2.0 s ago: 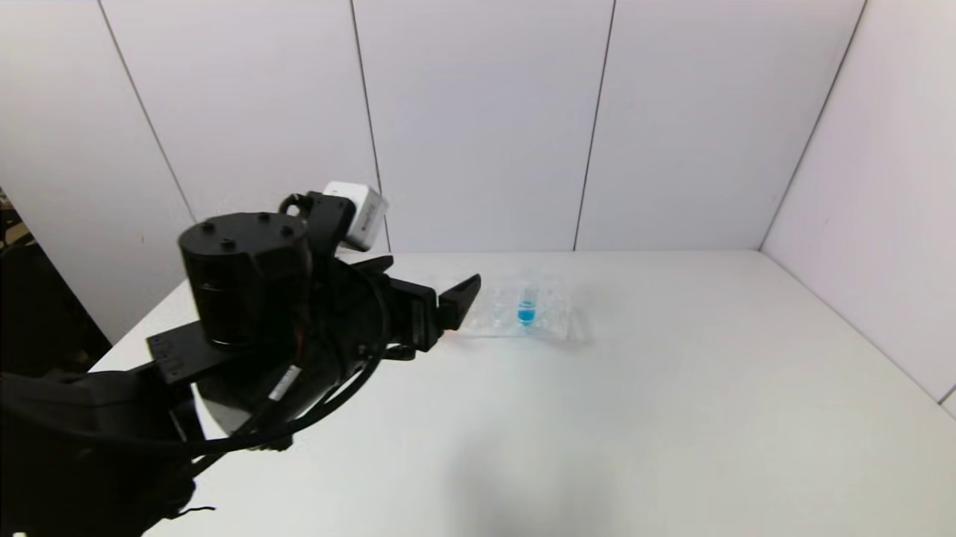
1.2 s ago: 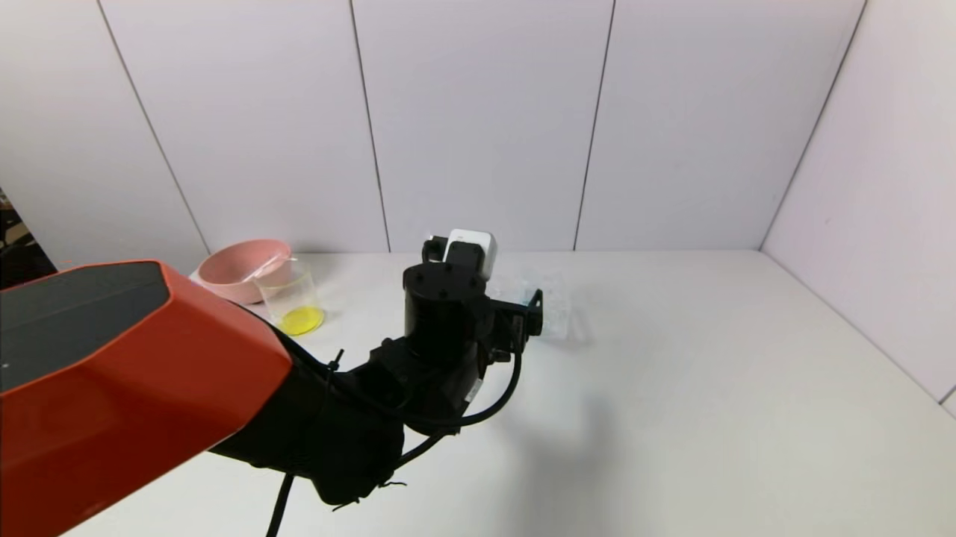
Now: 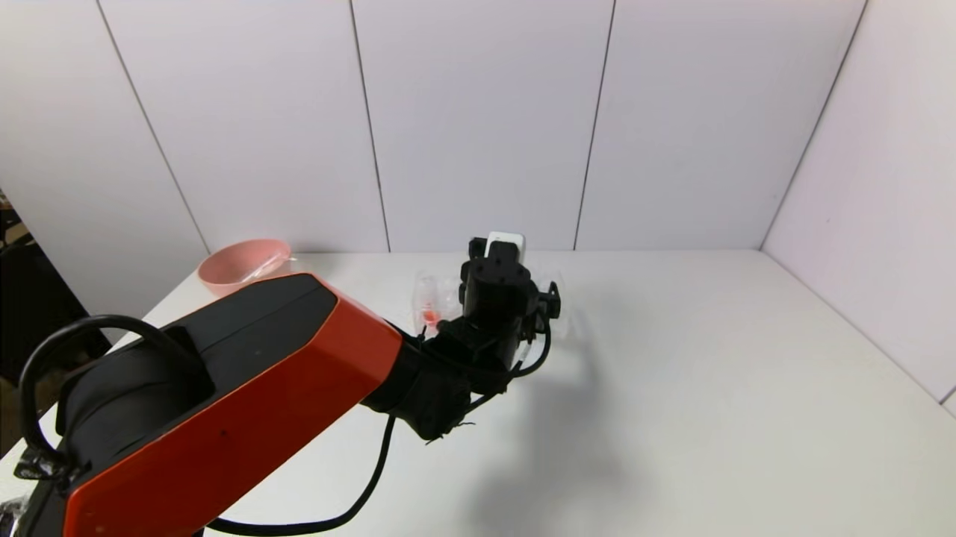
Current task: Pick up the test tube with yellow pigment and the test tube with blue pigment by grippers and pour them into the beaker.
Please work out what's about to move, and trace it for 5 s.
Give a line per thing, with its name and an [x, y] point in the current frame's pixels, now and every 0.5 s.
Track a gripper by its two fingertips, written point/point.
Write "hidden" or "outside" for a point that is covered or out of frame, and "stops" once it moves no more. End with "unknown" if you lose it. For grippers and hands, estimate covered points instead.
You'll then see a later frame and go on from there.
test tube with blue pigment: hidden hidden hidden hidden hidden hidden hidden hidden [435, 194] [336, 187] [253, 203]
robot's left gripper: [486, 272]/[553, 279] [486, 273]/[550, 280] [502, 275]/[536, 279] [510, 276]/[525, 278] [510, 262]/[525, 264] [515, 242]/[530, 244] [517, 232]/[533, 233] [497, 207]/[514, 209] [420, 158]/[437, 158] [318, 158]/[335, 157] [221, 187]/[239, 185]

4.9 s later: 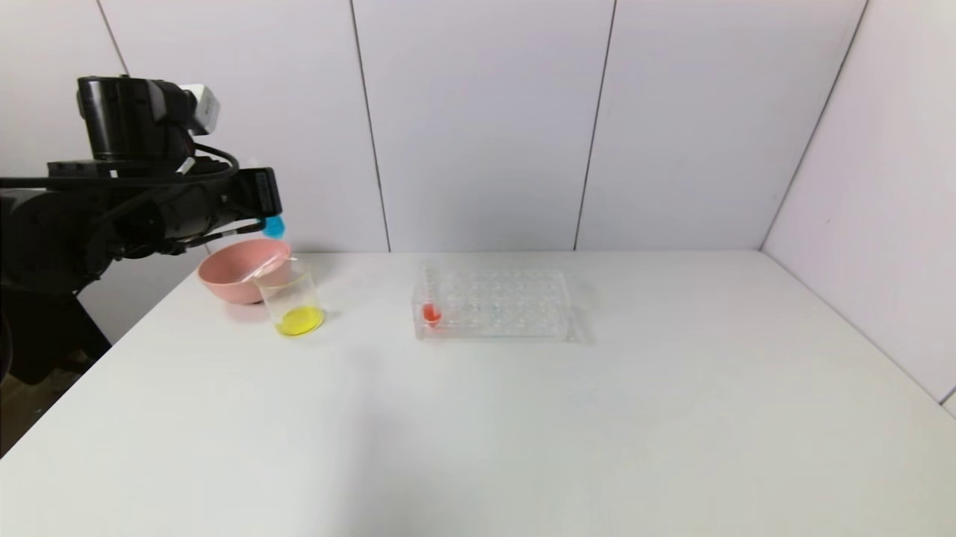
test tube with blue pigment: [263, 200] [225, 213] [187, 226] [170, 229] [176, 215] [206, 211] [198, 209] [200, 206] [212, 221] [211, 247] [208, 254]
robot's left gripper: [240, 179]/[258, 177] [179, 196]/[198, 193] [154, 208]/[173, 205] [152, 208]/[171, 205] [158, 193]/[176, 192] [193, 186]/[208, 188] [201, 192]/[213, 198] [199, 181]/[207, 191] [219, 207]/[223, 219] [221, 232]/[223, 245] [216, 237]/[217, 250]

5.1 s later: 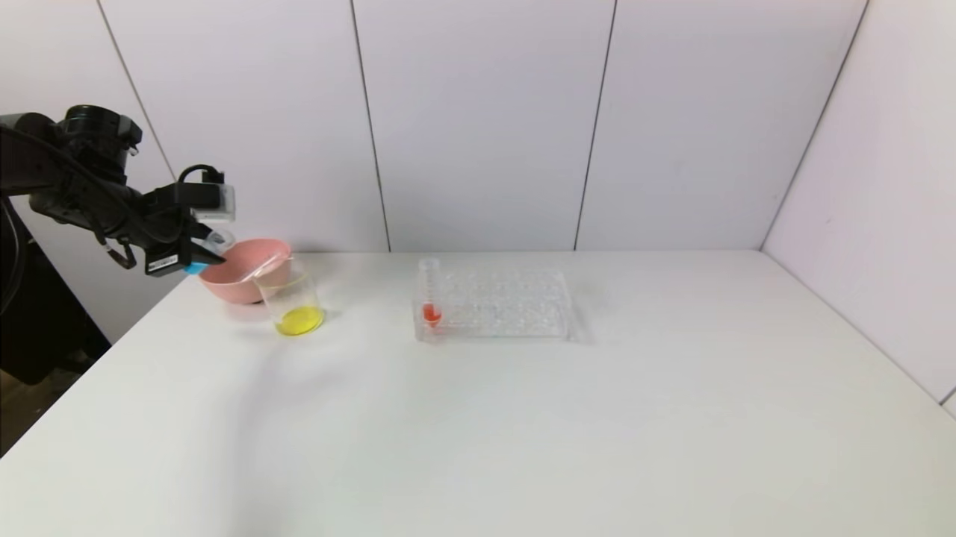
test tube with blue pigment: [208, 254] [211, 257] [215, 257] [216, 259] [217, 260] [217, 261] [218, 261] [222, 261] [229, 263] stops
robot's left gripper: [218, 237]/[219, 250] [219, 242]/[219, 256] [225, 240]/[225, 254] [230, 241]/[229, 255] [230, 246]/[228, 260] [225, 249]/[223, 263] [224, 249]/[222, 263] [224, 249]/[222, 263] [228, 250]/[225, 264] stops

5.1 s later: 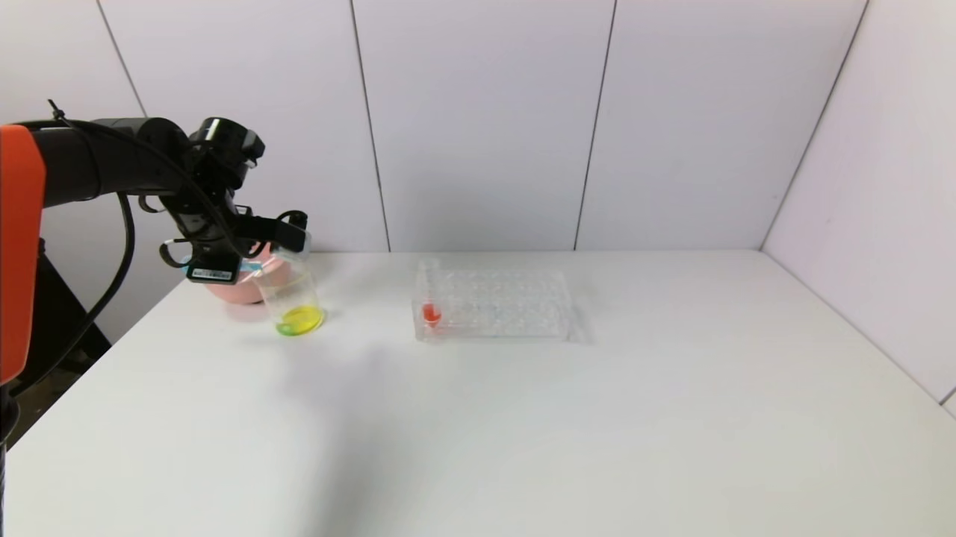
test tube with blue pigment: [236, 263] [237, 261] [238, 259] [239, 256] [240, 252] [236, 248] [227, 245] [218, 243] [221, 221] [233, 207] [243, 242]
robot's left gripper: [233, 248]/[231, 262] [233, 247]/[231, 262] [234, 246]/[231, 260] [231, 243]/[228, 258] [231, 240]/[227, 254] [229, 234]/[224, 249] [229, 233]/[225, 247] [226, 224]/[230, 239] [222, 181]/[236, 186] [222, 180]/[235, 182] [220, 213]/[234, 214]

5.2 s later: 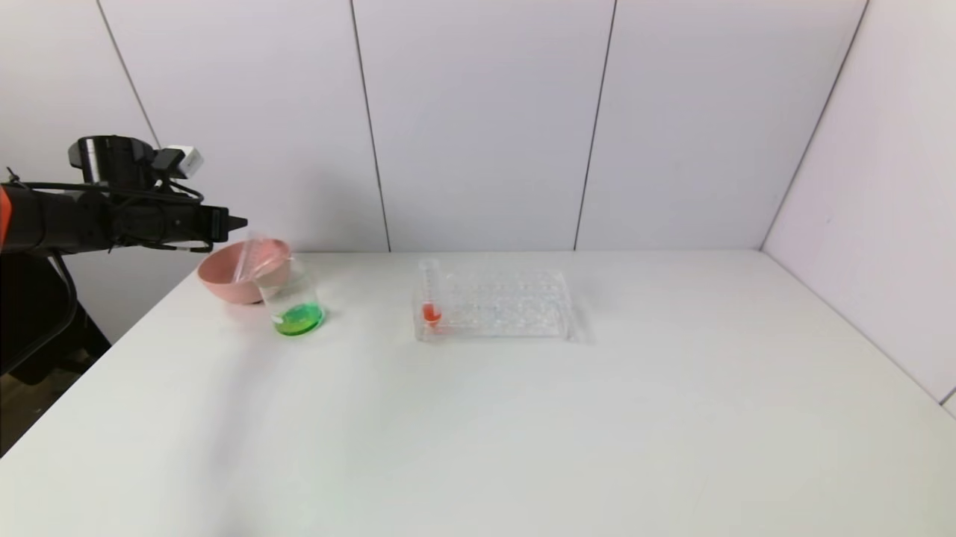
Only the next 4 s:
test tube with blue pigment: [246, 257] [233, 272] stops
robot's left gripper: [214, 212]/[237, 214] [193, 177]/[247, 184] [123, 85]/[188, 99] outside outside outside outside outside outside

